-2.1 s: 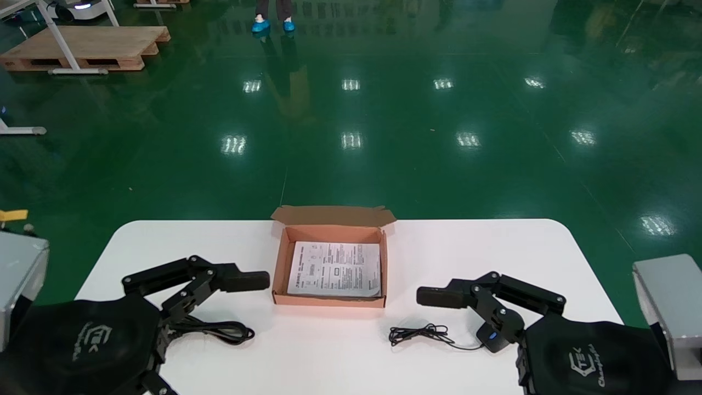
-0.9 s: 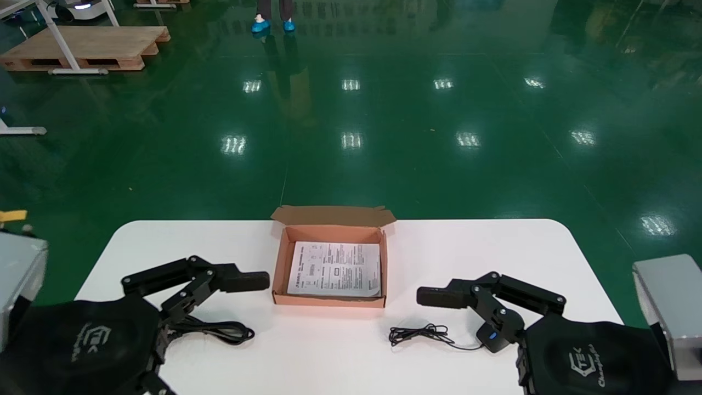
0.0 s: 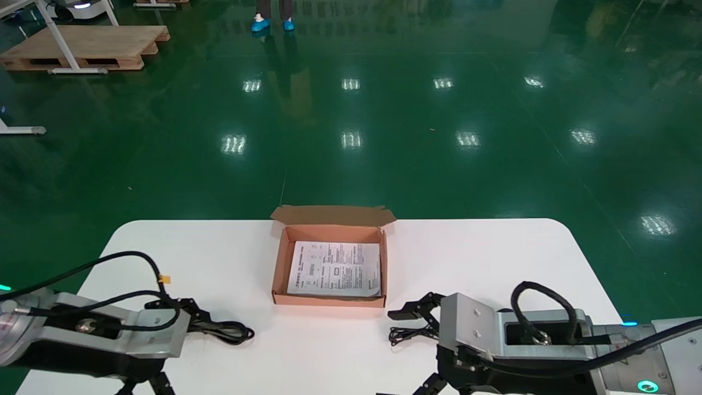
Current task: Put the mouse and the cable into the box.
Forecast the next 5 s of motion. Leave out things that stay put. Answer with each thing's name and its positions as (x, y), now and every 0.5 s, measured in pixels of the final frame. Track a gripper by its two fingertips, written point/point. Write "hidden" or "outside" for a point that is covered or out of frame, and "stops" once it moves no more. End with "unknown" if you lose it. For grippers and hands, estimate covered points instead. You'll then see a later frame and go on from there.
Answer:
robot's left gripper: (198, 394)/(214, 335) (220, 348)/(233, 301) (208, 341)/(221, 299) (198, 349)/(213, 308) (195, 350)/(210, 309) (195, 350)/(210, 309) (195, 350)/(210, 309) (196, 349)/(210, 309) (200, 345)/(211, 314) (205, 336)/(209, 323) (205, 332)/(206, 327)
robot's right gripper: outside/(394, 332) (377, 394)/(385, 330) (387, 394)/(395, 332) outside/(404, 338) (403, 382)/(409, 334) (407, 354)/(413, 312) (420, 351)/(425, 310) (420, 350)/(426, 311) (419, 346)/(423, 315) (418, 337)/(420, 324) (419, 331)/(420, 327)

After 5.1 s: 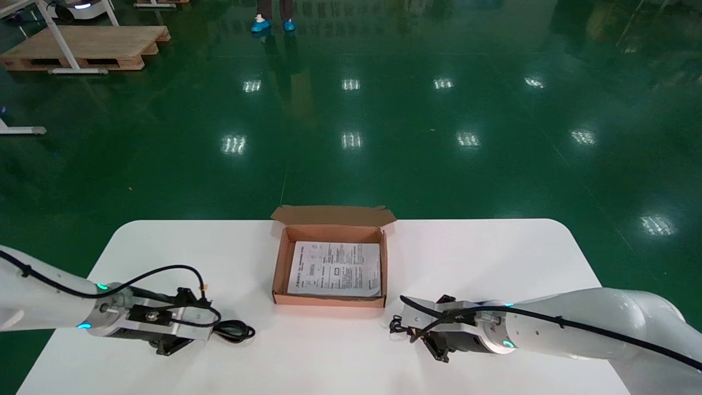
black coiled power cable: (205, 327) (257, 275) (326, 212) (328, 223) (336, 236) (340, 245) (339, 247) (351, 278) stops
black wired mouse: hidden hidden (489, 150) (539, 204) (538, 208) (537, 209) (535, 208) (492, 187) (501, 205) (388, 227) (311, 262)
robot's left gripper: (201, 330)/(203, 325) (234, 261)/(234, 256) (324, 223)/(324, 218) (328, 225)/(329, 220) (344, 237)/(345, 233) (338, 243)/(339, 239) (337, 244)/(339, 237) (324, 235)/(328, 216) (235, 152)/(226, 118) (214, 142)/(200, 103) (214, 142)/(200, 103)
robot's right gripper: (425, 327)/(426, 323) (498, 229)/(500, 225) (527, 129)/(530, 126) (526, 133)/(529, 130) (526, 133)/(529, 130) (526, 133)/(529, 130) (526, 133)/(529, 130) (524, 132)/(527, 129) (487, 137)/(489, 134) (381, 151)/(382, 147) (313, 199)/(314, 195)

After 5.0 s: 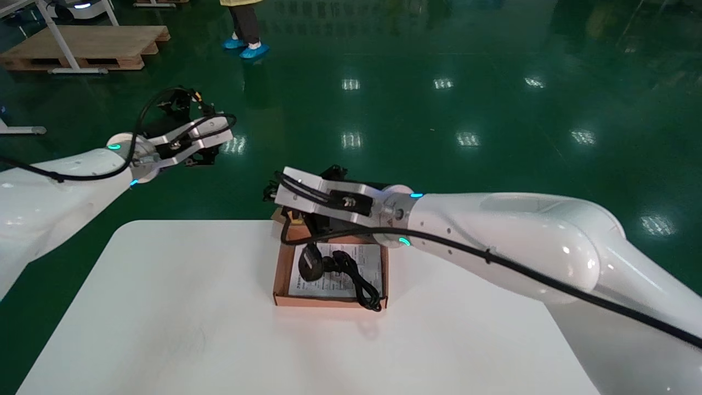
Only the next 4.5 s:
black wired mouse: (311, 262) (336, 279) (337, 282) (331, 284) stops
robot's left gripper: (214, 142)/(200, 103) (214, 142)/(200, 103) (213, 142)/(200, 103) (213, 142)/(200, 103) (221, 151)/(206, 112) (256, 184)/(235, 148) (281, 210)/(256, 172) (285, 260)/(266, 207) outside/(256, 295) outside/(253, 311)
robot's right gripper: (313, 199)/(314, 195) (336, 228)/(337, 224) (351, 236)/(353, 232) (354, 254)/(359, 240) (360, 307)/(373, 278) (362, 343)/(381, 299) (380, 370)/(395, 306) outside/(426, 311) outside/(429, 311) outside/(429, 311)

